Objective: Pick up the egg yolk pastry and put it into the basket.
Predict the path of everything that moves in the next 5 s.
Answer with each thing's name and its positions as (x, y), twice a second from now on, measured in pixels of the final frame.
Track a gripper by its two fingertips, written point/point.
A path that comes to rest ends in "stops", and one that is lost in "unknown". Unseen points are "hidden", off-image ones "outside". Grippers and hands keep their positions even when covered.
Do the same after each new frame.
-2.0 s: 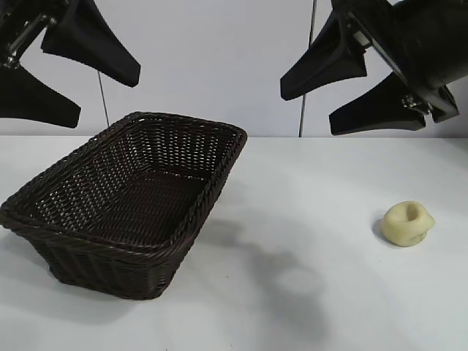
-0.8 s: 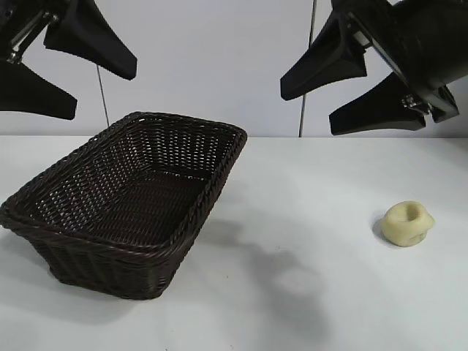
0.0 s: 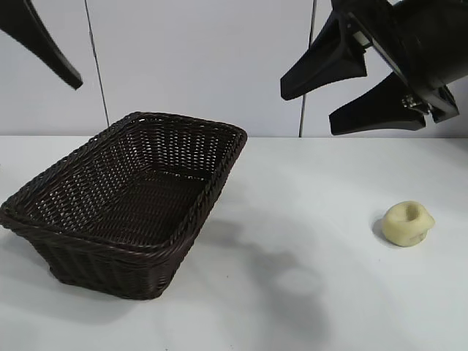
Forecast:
dark brown wicker basket: (126, 205) (126, 205) (126, 205) (126, 205) (158, 203) (174, 188) (190, 173) (206, 192) (215, 213) (217, 220) (215, 221)
robot's left gripper: (6, 159)/(64, 107) (14, 228)/(83, 184) (48, 282)/(104, 239) (67, 297)/(113, 259) (85, 276)/(93, 269) (56, 236)/(64, 230) (75, 186)/(83, 181) (102, 185)/(110, 183) (115, 205)/(122, 203) (111, 211)/(135, 205) (87, 162)/(129, 155)

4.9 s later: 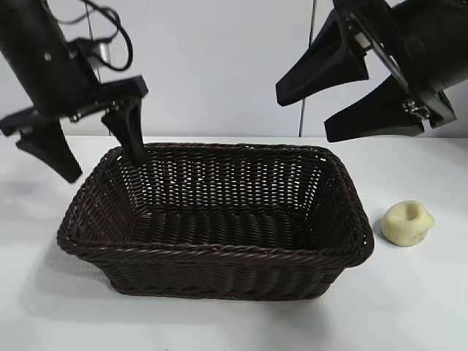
robot's left gripper: (96, 183)/(138, 175) (39, 123)/(82, 125) outside outside outside stops
robot's right gripper: (282, 107)/(314, 134) (282, 107)/(314, 134) (281, 107)/(313, 134) (281, 107)/(313, 135) (281, 107)/(313, 135) (281, 108)/(313, 135) (281, 108)/(313, 135) (282, 107)/(314, 135) (296, 105)/(328, 136) (416, 86)/(457, 105) (428, 150)/outside

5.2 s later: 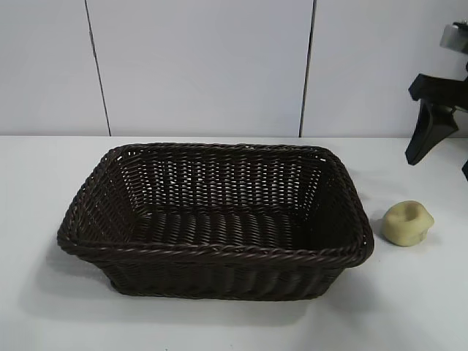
pale yellow egg yolk pastry: (407, 223) (407, 223) (411, 209) (421, 147) (387, 91) (236, 75) (198, 114) (202, 180) (205, 228) stops
robot's right gripper: (419, 170)/(458, 183) (402, 221)/(437, 234) (417, 228)/(420, 229) (428, 129)/(430, 130) (403, 88)/(405, 89) (240, 70)/(242, 71) (198, 105)/(200, 106) (201, 177)/(203, 177) (189, 193)/(216, 198) (193, 167)/(235, 177) (253, 121)/(294, 122)

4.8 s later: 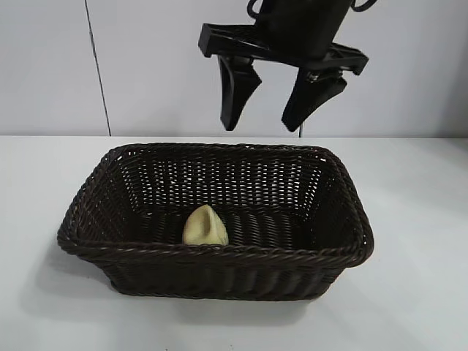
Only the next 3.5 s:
robot's right gripper: (231, 132)/(272, 135) (298, 109)/(339, 111) (418, 106)/(461, 106) (458, 108)/outside outside outside stops

